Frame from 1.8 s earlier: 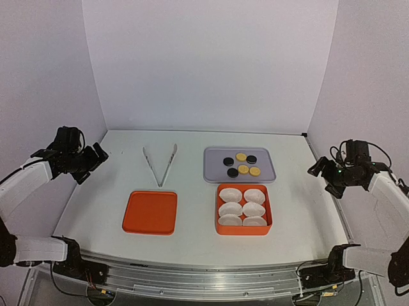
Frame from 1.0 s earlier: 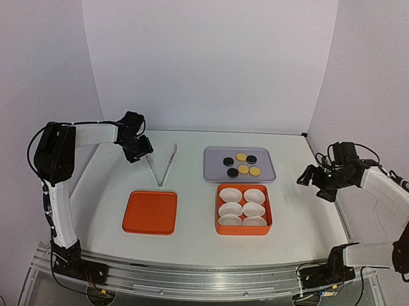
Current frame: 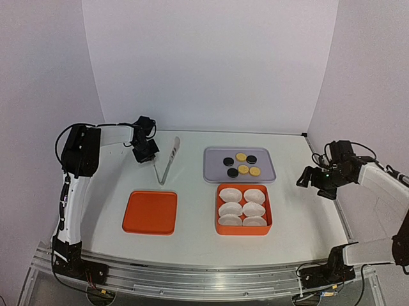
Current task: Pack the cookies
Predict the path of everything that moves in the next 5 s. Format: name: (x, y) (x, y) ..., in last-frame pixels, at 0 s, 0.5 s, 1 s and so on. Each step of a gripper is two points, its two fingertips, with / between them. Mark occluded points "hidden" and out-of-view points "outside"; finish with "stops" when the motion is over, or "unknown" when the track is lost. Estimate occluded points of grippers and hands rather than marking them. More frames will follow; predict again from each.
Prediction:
metal tongs with pink paw tips: (164, 161) (176, 139) (187, 122) (191, 125) (193, 129) (193, 129) (195, 129) (210, 126) (248, 132) (269, 150) (271, 158)
robot's left gripper: (152, 159)/(153, 159) (170, 127)/(171, 127) (191, 110)/(191, 110) (196, 115)/(196, 114) (197, 121)/(197, 121) (197, 121)/(197, 121) (197, 125)/(197, 120) (190, 136)/(195, 120) (163, 141)/(178, 126) (157, 151)/(177, 139) (151, 155)/(174, 145)
robot's right gripper: (297, 183)/(317, 192) (242, 172)/(262, 168) (197, 165)/(205, 164) (183, 159)/(190, 159) (182, 156)/(189, 157) (184, 155)/(189, 156) (186, 154)/(190, 156) (198, 141)/(204, 143) (244, 144)/(254, 146) (274, 169)/(286, 167) (275, 171)/(284, 166)

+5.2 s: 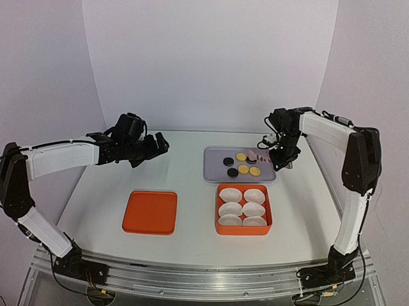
metal tongs with pink paw tips: (269, 159) (265, 161) (265, 161) (264, 161) (264, 161) (265, 159) (267, 155) (266, 161) (266, 170) (266, 183) (267, 193)
black sandwich cookie: (251, 159) (251, 159) (251, 159) (251, 159) (251, 159) (252, 158) (253, 154) (252, 160) (251, 169) (250, 183) (251, 194)
robot's left gripper: (146, 157)/(168, 146) (146, 160)/(168, 150) (148, 161)/(169, 150) (149, 162)/(170, 151) (150, 162)/(171, 151) (150, 162)/(171, 151) (150, 161)/(170, 150) (153, 161)/(173, 149) (155, 163)/(175, 152) (156, 163)/(176, 152) (158, 166)/(178, 156)
robot's right gripper: (276, 170)/(283, 165) (273, 171)/(279, 167) (272, 171)/(278, 167) (272, 171)/(277, 167) (272, 171)/(277, 167) (273, 171)/(277, 167) (275, 165)/(279, 163) (279, 173)/(284, 171) (269, 184)/(273, 182) (272, 204)/(277, 203) (274, 207)/(278, 206)

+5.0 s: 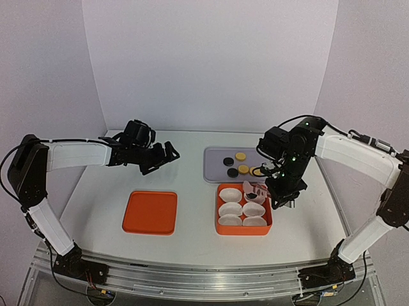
metal tongs with pink paw tips: (267, 194) (267, 193) (264, 192) (265, 194) (265, 196) (265, 196) (265, 194) (256, 177) (243, 158) (239, 163) (238, 164)
robot's right gripper: (274, 207)/(278, 205) (273, 204)/(278, 203) (272, 203)/(276, 202) (273, 206)/(277, 204) (273, 207)/(277, 205) (272, 208)/(278, 205) (271, 209)/(278, 205) (269, 183)/(276, 180) (245, 170)/(252, 166) (244, 170)/(251, 167) (243, 174)/(250, 170)

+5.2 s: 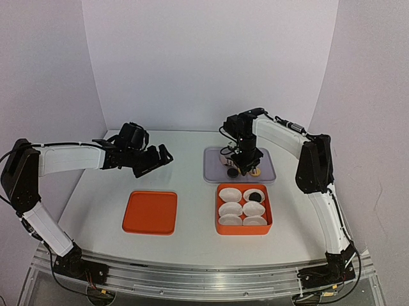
metal tongs with pink paw tips: (238, 163) (238, 162) (239, 161) (252, 172) (267, 186) (267, 196) (268, 205) (267, 209) (267, 210) (266, 208) (265, 189)
black sandwich cookie: (228, 161) (228, 160) (229, 159) (238, 169) (251, 182) (252, 194) (253, 205) (254, 209) stops
robot's right gripper: (244, 174)/(250, 171) (245, 174)/(249, 171) (246, 172)/(250, 170) (257, 170)/(260, 168) (274, 197)/(278, 196) (277, 219)/(281, 218) (276, 222)/(280, 220) (276, 222)/(280, 221) (274, 223)/(281, 220) (272, 220)/(280, 217) (271, 209)/(278, 207)

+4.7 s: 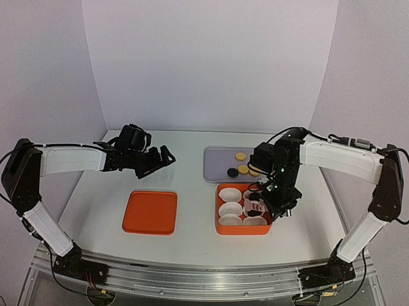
metal tongs with pink paw tips: (266, 207) (264, 180) (244, 167) (244, 171) (242, 173) (241, 172) (238, 170) (239, 171) (240, 173) stops
robot's right gripper: (272, 219)/(279, 216) (269, 193)/(276, 191) (250, 178)/(257, 176) (248, 181)/(256, 179) (248, 183)/(255, 181) (245, 181)/(253, 179) (243, 178)/(251, 175) (245, 180)/(253, 176) (247, 182)/(254, 178) (248, 184)/(254, 180) (250, 188)/(256, 184)

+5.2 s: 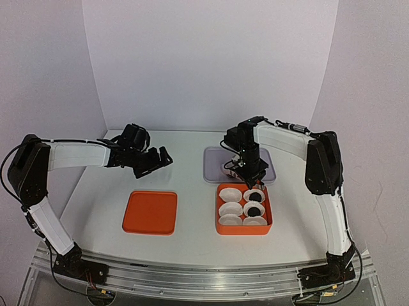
metal tongs with pink paw tips: (242, 176) (243, 174) (246, 170) (250, 165) (255, 188) (263, 215) (269, 223) (266, 223) (265, 221) (262, 219) (267, 222)
black sandwich cookie: (232, 173) (233, 173) (235, 167) (236, 160) (239, 183) (247, 209) (255, 218) (253, 217) (252, 215) (249, 214) (252, 221)
robot's right gripper: (251, 188)/(256, 184) (252, 186)/(257, 183) (251, 178)/(255, 176) (255, 173)/(259, 170) (262, 201)/(266, 199) (273, 235)/(277, 233) (275, 239)/(280, 238) (272, 240)/(277, 238) (272, 235)/(277, 233) (269, 233)/(274, 231) (275, 236)/(279, 234)

